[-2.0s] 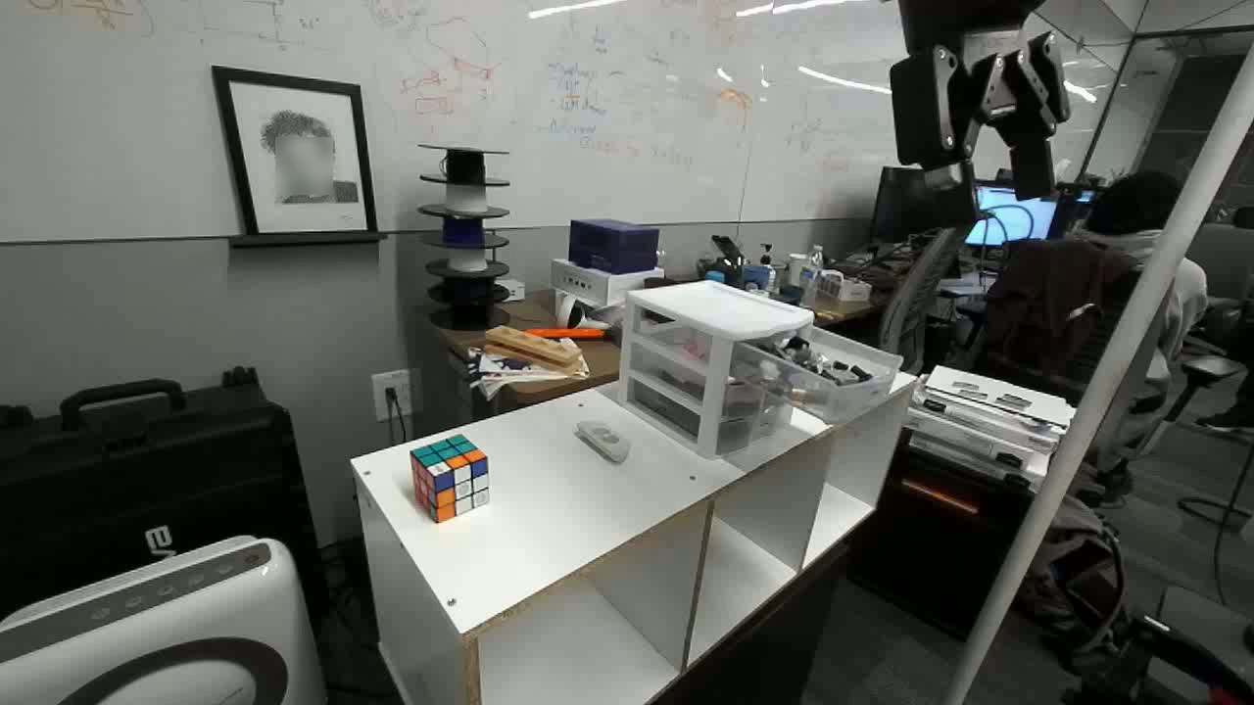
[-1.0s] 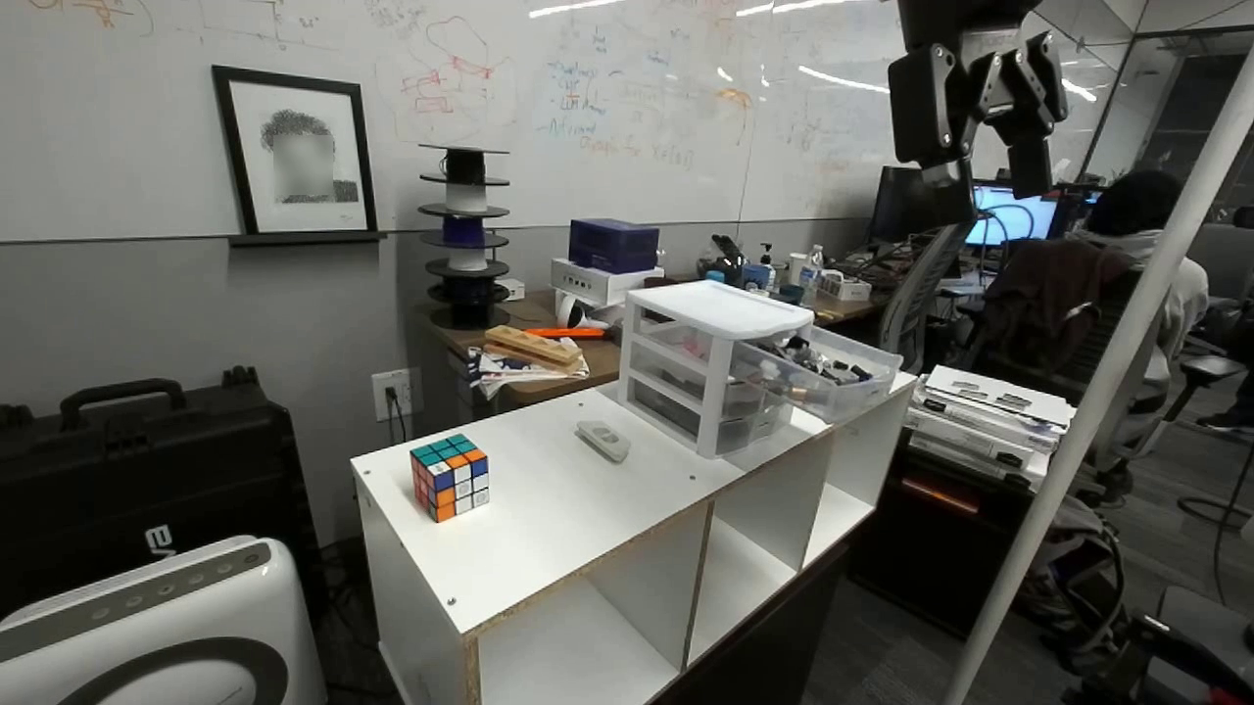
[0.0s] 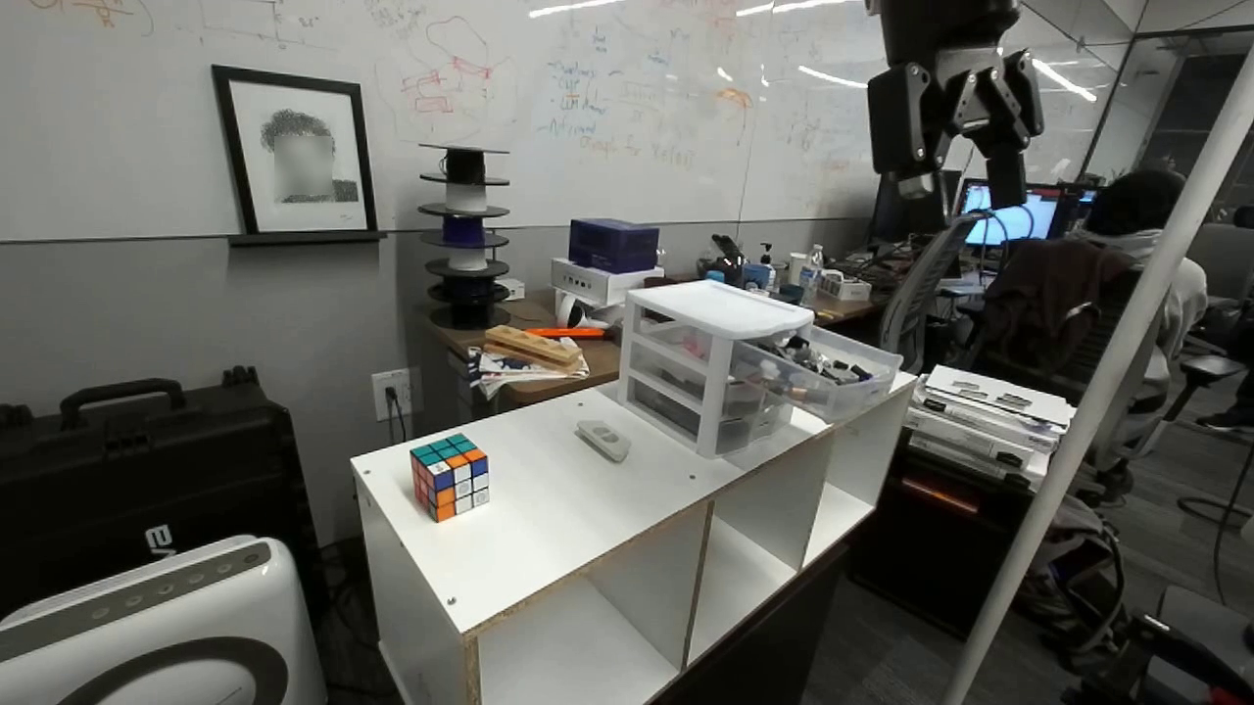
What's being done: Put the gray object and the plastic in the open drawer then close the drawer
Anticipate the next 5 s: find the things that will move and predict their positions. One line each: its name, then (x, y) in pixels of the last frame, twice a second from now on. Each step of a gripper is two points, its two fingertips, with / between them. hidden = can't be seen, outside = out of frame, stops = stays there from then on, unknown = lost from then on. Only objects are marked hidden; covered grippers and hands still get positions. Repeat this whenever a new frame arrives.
small gray oblong device: (602, 441) (602, 441) (602, 441) (602, 441) (602, 441) (602, 441) (601, 441) (600, 442) (597, 439) (607, 393) (669, 349)
gripper: (1007, 208)/(937, 233) (839, 239)/(778, 262) (730, 285)/(674, 312) (702, 336)/(649, 364) (674, 372)/(617, 393) (647, 403)/(587, 419) (641, 428)/(583, 445) (625, 442)/(583, 455) (609, 442)/(586, 449) (608, 407)/(585, 415) (676, 331)/(649, 339)

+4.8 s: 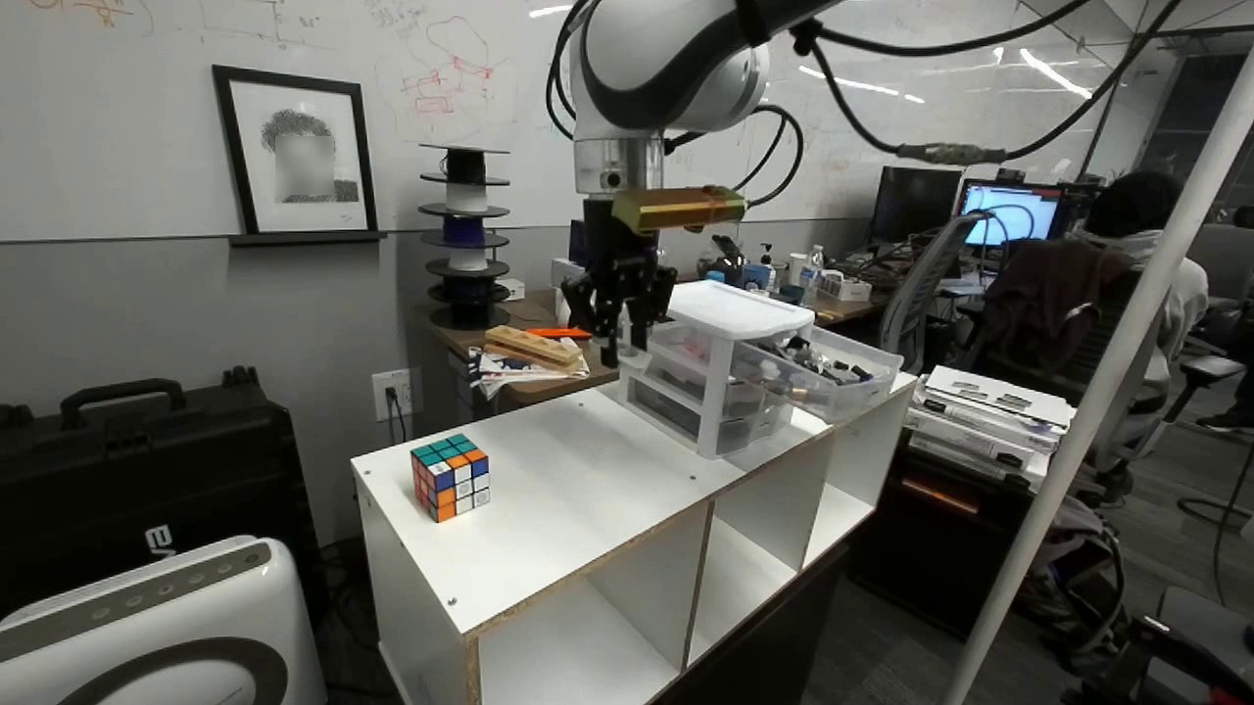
small gray oblong device: (625, 354) (734, 341) (844, 328) (876, 325) (856, 328) (844, 338) (835, 354) (829, 366) stops
gripper: (638, 360)/(613, 368) (757, 303)/(728, 311) (880, 314)/(846, 322) (911, 341)/(874, 344) (870, 339)/(837, 336) (850, 355)/(817, 351) (857, 357)/(790, 348) (934, 316)/(848, 313) (1016, 263)/(941, 268) (966, 279)/(908, 287) (889, 314)/(840, 325)

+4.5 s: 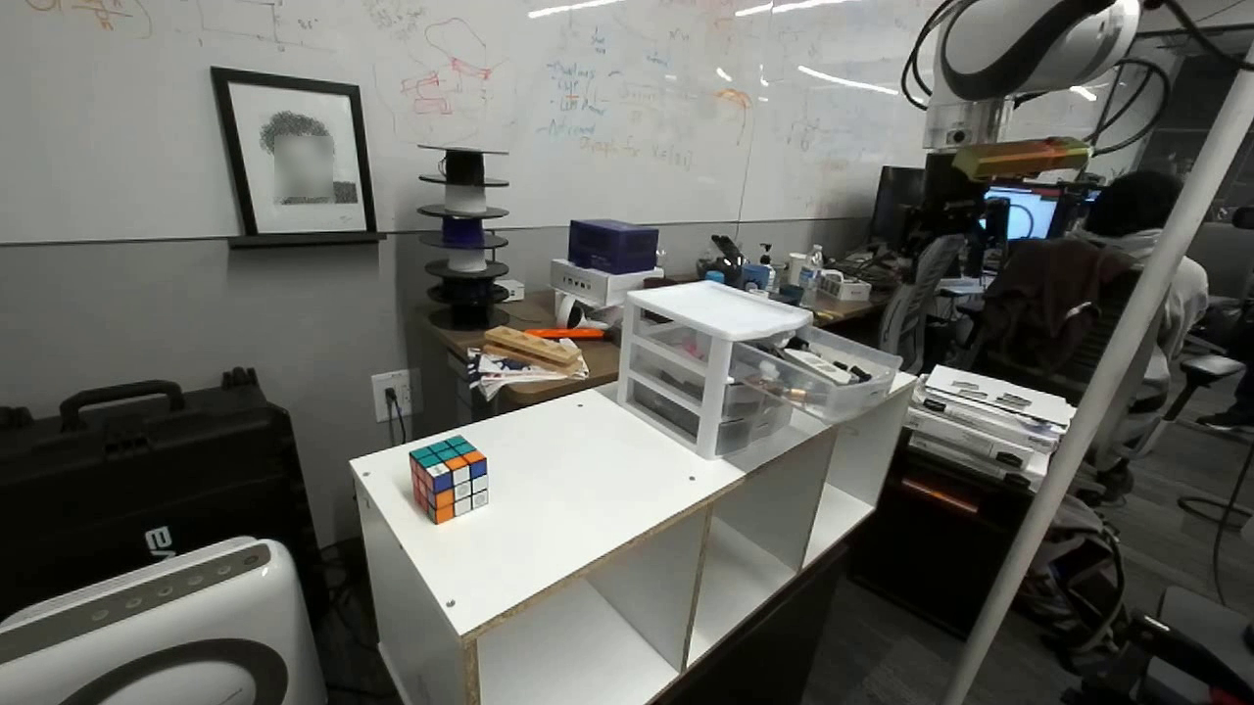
crumpled clear plastic bag: hidden hidden hidden hidden hidden hidden hidden (843, 307) (861, 284) (883, 265) (894, 285)
gripper: (972, 276)/(914, 285) (893, 313)/(844, 323) (844, 325)/(798, 329) (820, 346)/(776, 347) (822, 364)/(780, 365) (807, 377)/(775, 379) (796, 381)/(788, 382) (822, 353)/(816, 354) (870, 283)/(864, 284) (874, 266)/(869, 268) (876, 290)/(873, 293)

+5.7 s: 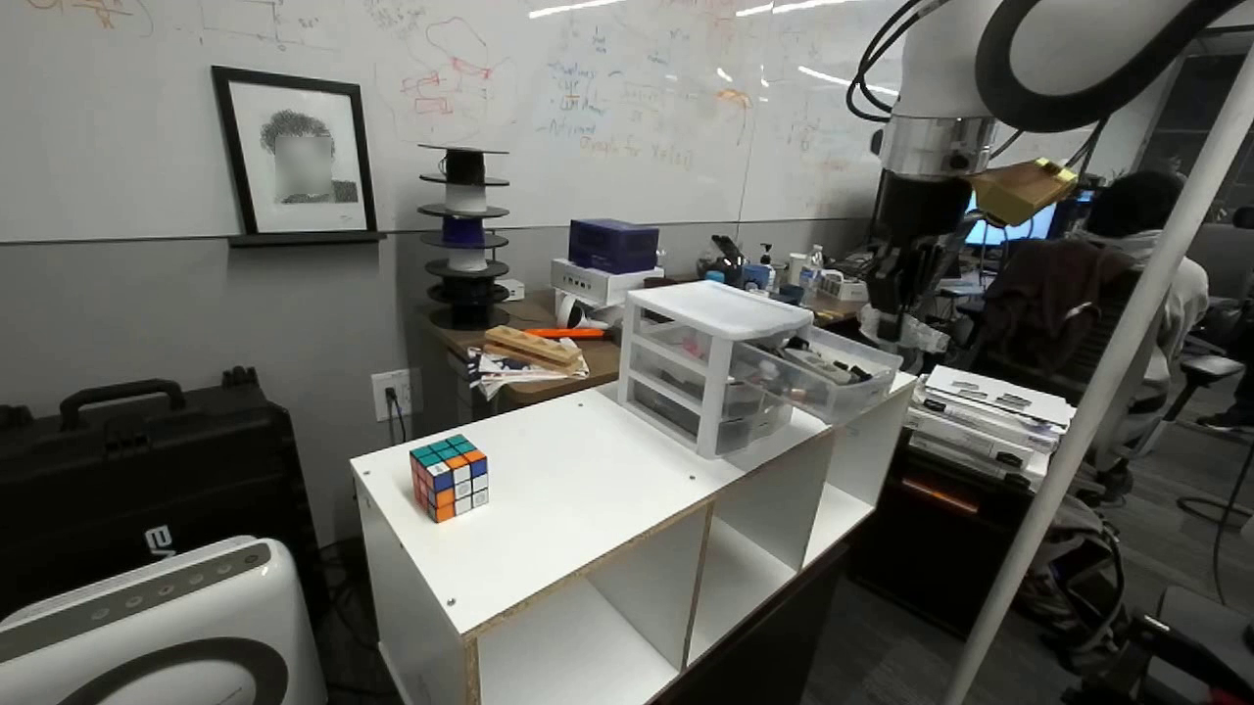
crumpled clear plastic bag: (905, 331) (868, 340) (831, 350) (822, 357) stops
gripper: (891, 336)/(887, 339) (861, 348)/(857, 351) (822, 342)/(817, 345) (814, 347)/(809, 350) (826, 342)/(816, 347) (870, 308)/(838, 325) (967, 302)/(939, 325) (1007, 334)/(990, 363) (980, 373)/(950, 403) (959, 390)/(939, 406) (945, 396)/(942, 398)

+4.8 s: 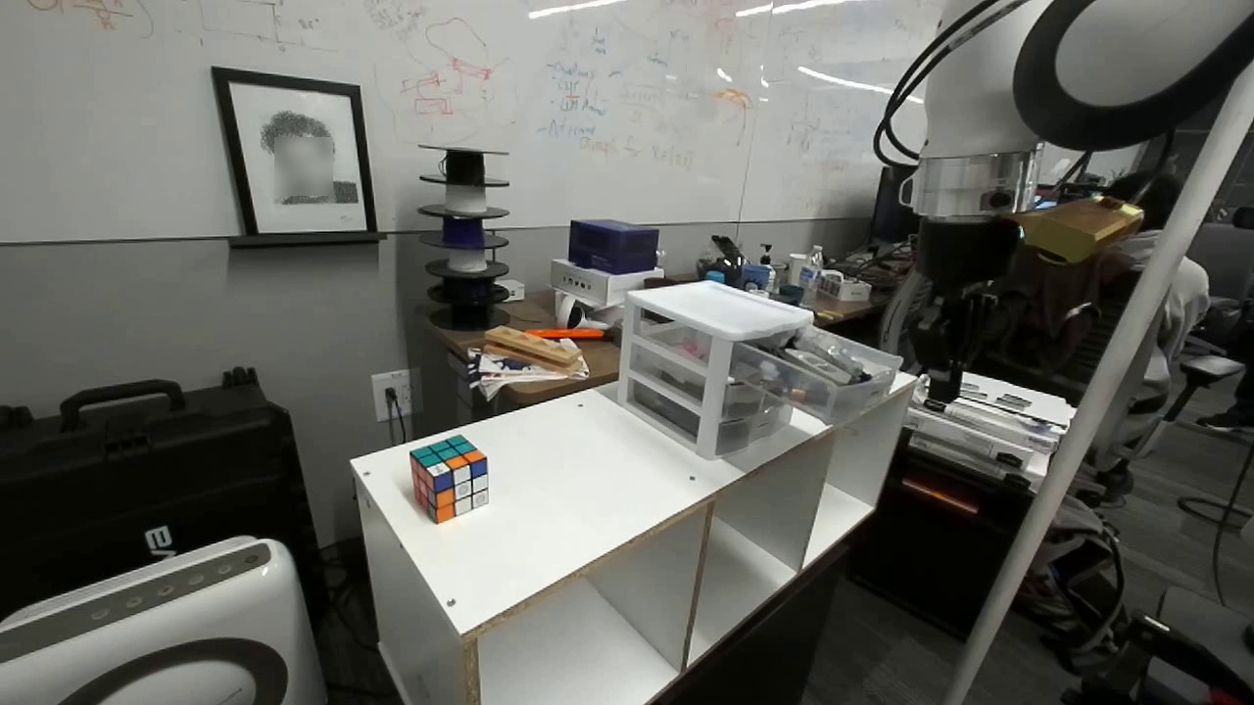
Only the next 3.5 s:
translucent plastic drawer: (817, 372) (817, 372) (817, 372) (817, 372) (813, 372) (779, 360) (745, 347) (717, 337)
gripper: (946, 396)/(940, 400) (950, 391)/(945, 396) (959, 393)/(955, 397) (968, 397)/(963, 401) (938, 410)/(933, 414) (881, 434)/(877, 437) (822, 403)/(817, 406) (811, 394)/(807, 396)

